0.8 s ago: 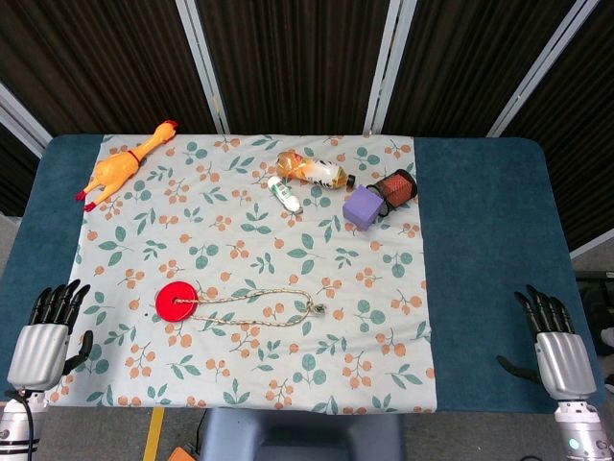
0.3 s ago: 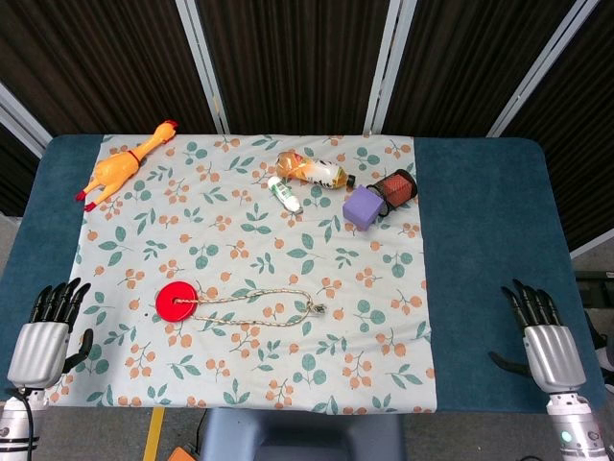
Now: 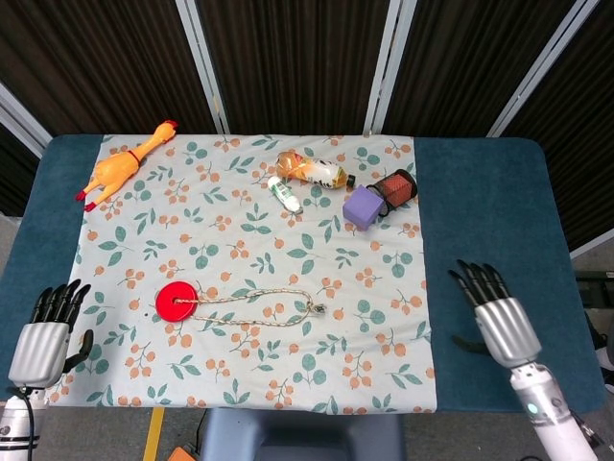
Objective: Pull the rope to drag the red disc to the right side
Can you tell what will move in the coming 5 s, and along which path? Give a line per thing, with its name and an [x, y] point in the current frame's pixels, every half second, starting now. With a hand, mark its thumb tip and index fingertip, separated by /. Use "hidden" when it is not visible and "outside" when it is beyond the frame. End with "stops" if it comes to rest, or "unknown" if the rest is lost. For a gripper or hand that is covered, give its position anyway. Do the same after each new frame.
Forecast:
red disc: [177, 302] [177, 302] [177, 302] [177, 302] [179, 303] [184, 304] [200, 306] [287, 312] [385, 307] [405, 306] [405, 306]
braided rope loop: [252, 307] [252, 307] [252, 307] [252, 307] [255, 310] [260, 313] [276, 312] [366, 302] [465, 298] [438, 291] [405, 306]
left robot hand: [89, 330]/[89, 285] [74, 334]/[72, 289] [66, 337]/[61, 292] [60, 338]/[55, 293] [58, 338]/[52, 293] [58, 338]/[53, 293] [61, 338]/[56, 293] [74, 337]/[70, 293] [83, 336]/[81, 291] stops
right robot hand: [453, 337]/[449, 271] [362, 332]/[327, 278] [338, 341]/[296, 294] [334, 347]/[295, 305] [332, 349]/[299, 315] [330, 342]/[308, 320] [340, 328]/[330, 317] [435, 309]/[429, 294] [526, 298]/[527, 281] [449, 286]/[447, 267] [401, 301]/[394, 243]

